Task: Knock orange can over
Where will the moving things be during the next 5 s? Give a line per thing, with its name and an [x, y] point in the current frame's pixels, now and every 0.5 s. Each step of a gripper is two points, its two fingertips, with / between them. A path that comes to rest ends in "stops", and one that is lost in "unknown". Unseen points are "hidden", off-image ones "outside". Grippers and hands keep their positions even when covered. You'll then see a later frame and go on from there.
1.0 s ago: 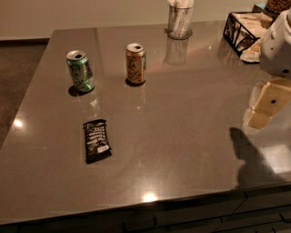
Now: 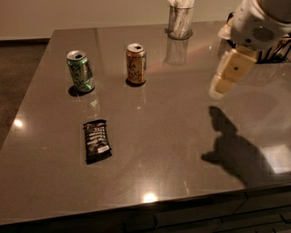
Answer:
orange soda can: [136, 64] [136, 64] [136, 64] [136, 64] [136, 64] [136, 64] [136, 64] [138, 62] [142, 57] [153, 58] [159, 64]
robot gripper: [216, 96]/[222, 66] [179, 74]/[187, 51] [148, 69]/[156, 48] [129, 69]/[139, 49] [123, 66]/[135, 48] [125, 67]/[137, 49] [127, 67]/[137, 51] [130, 62]/[136, 52] [135, 57]/[140, 47] [145, 59]/[149, 50] [151, 66]/[154, 55]

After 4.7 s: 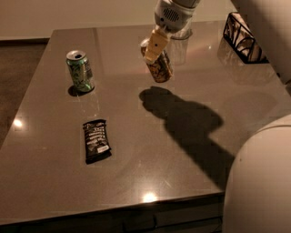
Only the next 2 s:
orange soda can: [156, 61] [161, 66] [160, 70] [150, 74] [127, 78]
robot gripper: [149, 61]/[152, 51] [152, 68]/[155, 57] [152, 74]/[153, 62] [151, 80]/[151, 66] [152, 90]/[151, 69]

